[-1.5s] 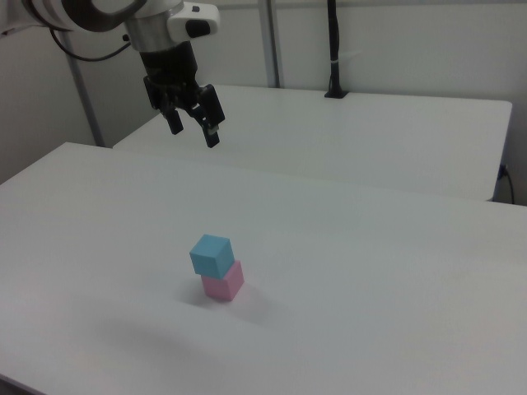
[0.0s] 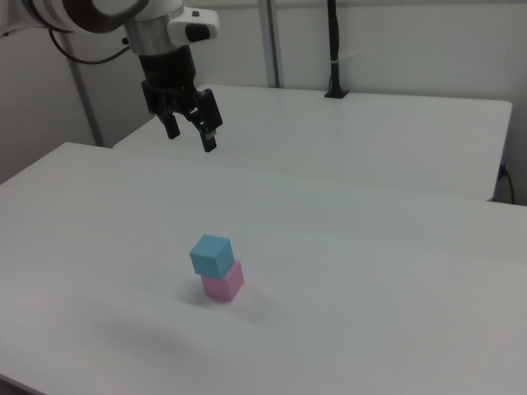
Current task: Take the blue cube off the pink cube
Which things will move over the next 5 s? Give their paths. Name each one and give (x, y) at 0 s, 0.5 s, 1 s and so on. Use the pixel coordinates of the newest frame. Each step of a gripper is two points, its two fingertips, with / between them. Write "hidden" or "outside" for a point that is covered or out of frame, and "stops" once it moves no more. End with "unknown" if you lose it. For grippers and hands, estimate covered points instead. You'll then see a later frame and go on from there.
blue cube: (212, 256) (212, 256) (212, 256) (212, 256) (212, 256) (205, 247) (199, 237) (191, 230) (179, 233) (172, 241) (171, 241)
gripper: (210, 149)/(177, 138) (213, 174)/(169, 169) (219, 225)/(179, 219) (217, 240)/(180, 234) (228, 243)/(193, 240) (231, 256)/(201, 254) (226, 251)/(206, 249) (198, 228)/(180, 226) (190, 235)/(173, 231) (183, 241)/(164, 237) (187, 221)/(163, 215)

